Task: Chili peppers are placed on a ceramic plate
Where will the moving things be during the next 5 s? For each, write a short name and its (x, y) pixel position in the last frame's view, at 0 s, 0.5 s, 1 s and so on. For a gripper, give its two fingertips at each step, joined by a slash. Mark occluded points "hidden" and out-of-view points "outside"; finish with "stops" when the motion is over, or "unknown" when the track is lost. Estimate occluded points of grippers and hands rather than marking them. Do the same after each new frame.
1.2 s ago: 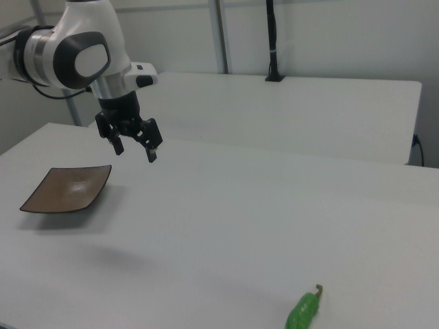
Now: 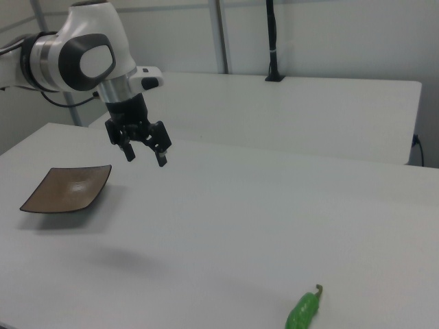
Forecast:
green chili pepper: (302, 315) (302, 315) (302, 315) (302, 315) (302, 315) (302, 315) (302, 315) (302, 315) (299, 315) (276, 283) (239, 230)
gripper: (162, 164)/(133, 160) (192, 177)/(164, 174) (228, 207)/(198, 203) (254, 239)/(222, 233) (278, 273)/(243, 260) (295, 294)/(258, 279) (313, 315)/(273, 300) (317, 327)/(279, 312) (308, 326)/(292, 320) (302, 315)/(286, 309) (255, 235)/(242, 228)

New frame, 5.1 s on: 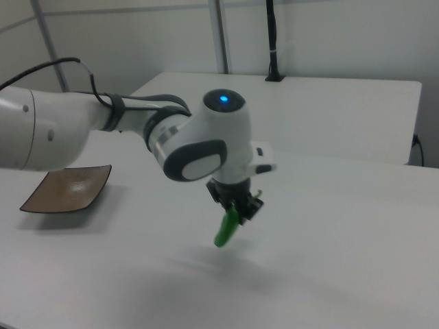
green chili pepper: (233, 221) (167, 196) (101, 171) (77, 176) (74, 191) stops
gripper: (245, 224)/(232, 217) (179, 174)/(170, 167) (110, 160)/(101, 154) (77, 176)/(68, 171) (85, 182)/(64, 171) (95, 181)/(73, 173) (115, 183)/(87, 180) (140, 165)/(111, 158) (142, 156)/(111, 148) (145, 155)/(115, 146) (148, 155)/(117, 149)

